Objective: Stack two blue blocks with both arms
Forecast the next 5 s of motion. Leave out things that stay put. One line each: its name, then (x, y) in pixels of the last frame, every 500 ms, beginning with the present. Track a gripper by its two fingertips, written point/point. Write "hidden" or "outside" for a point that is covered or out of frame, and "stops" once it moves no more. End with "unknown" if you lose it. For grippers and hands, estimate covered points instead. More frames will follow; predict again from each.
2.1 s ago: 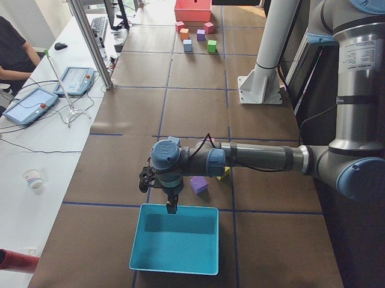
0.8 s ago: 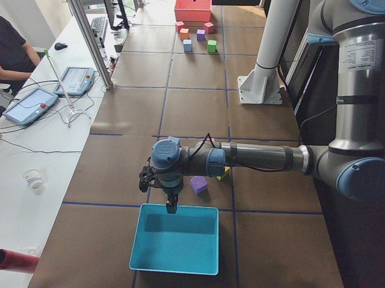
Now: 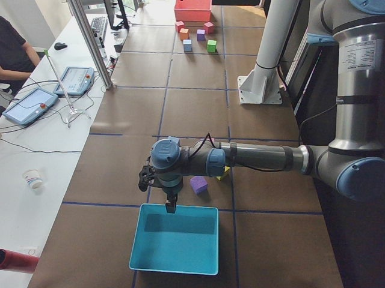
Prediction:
light blue block: (188, 46) (188, 46) (188, 46) (188, 46) (188, 46) (188, 46) (186, 48) (184, 55) (184, 69) (185, 83) (185, 86)
robot's right gripper: (181, 2)/outside (178, 15)/(178, 10) (182, 31)/(182, 25) (186, 40)/(185, 35) (187, 46)/(186, 40) (187, 49)/(187, 43) (184, 47)/(183, 43) (185, 60)/(185, 56) (183, 83)/(185, 78) (184, 89)/(186, 84) (184, 89)/(186, 83)

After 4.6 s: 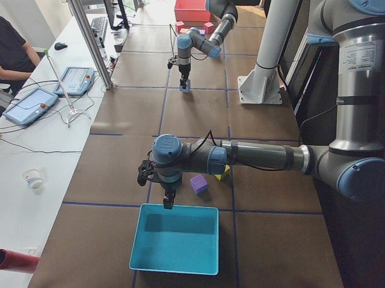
light blue block: hidden hidden hidden (173, 145) (173, 145) (173, 145) (173, 145) (173, 145) (173, 145) (172, 129) (171, 110)
robot's left gripper: (172, 205)/(176, 184) (171, 204)/(175, 182) (165, 179)/(172, 159) (173, 148)/(178, 131) (177, 134)/(181, 120) (173, 139)/(178, 126) (170, 146)/(175, 133) (171, 148)/(176, 136) (172, 150)/(176, 140) (173, 143)/(176, 135) (172, 118)/(174, 111)
robot's right gripper: (184, 89)/(186, 84) (183, 89)/(186, 81) (173, 72)/(177, 65) (167, 43)/(169, 36) (165, 20)/(166, 14) (168, 11)/(168, 4) (171, 9)/(170, 3) (172, 9)/(171, 2) (171, 8)/(171, 2) (173, 7)/(172, 1) (179, 4)/outside

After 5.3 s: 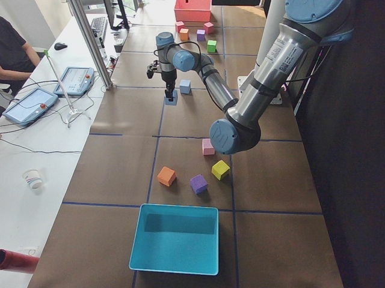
light blue block: (171, 98) (177, 89) (182, 81) stops
robot's left gripper: (171, 102)/(173, 96) (176, 88)/(177, 82) (184, 81)/(185, 75) (186, 79)/(187, 74) (184, 79)/(186, 74) (183, 80)/(185, 75) (183, 81)/(184, 76) (183, 82)/(185, 77) (184, 82)/(186, 73) (184, 75)/(186, 66) (180, 73)/(182, 64)

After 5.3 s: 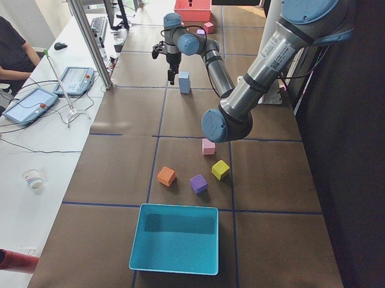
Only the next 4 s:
robot's left gripper: (172, 85)/(176, 75) (153, 118)/(161, 105) (147, 172)/(156, 155) (162, 211)/(169, 190) (166, 217)/(170, 195) stops

